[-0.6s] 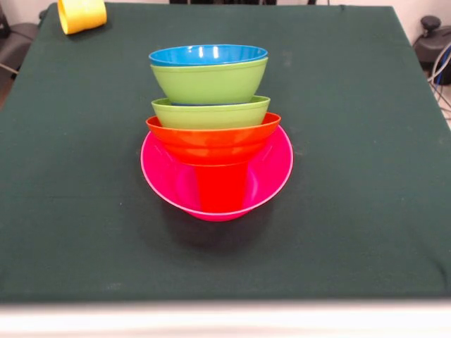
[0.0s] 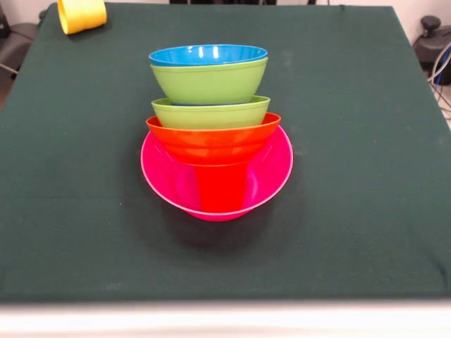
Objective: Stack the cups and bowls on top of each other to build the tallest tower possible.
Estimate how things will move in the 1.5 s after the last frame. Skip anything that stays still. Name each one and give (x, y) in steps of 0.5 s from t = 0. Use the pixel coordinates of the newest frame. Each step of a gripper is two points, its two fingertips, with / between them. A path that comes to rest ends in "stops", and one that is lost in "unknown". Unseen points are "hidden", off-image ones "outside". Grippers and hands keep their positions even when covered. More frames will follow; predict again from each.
gripper: outside outside (182, 8)/(154, 11) (181, 20)/(155, 22)

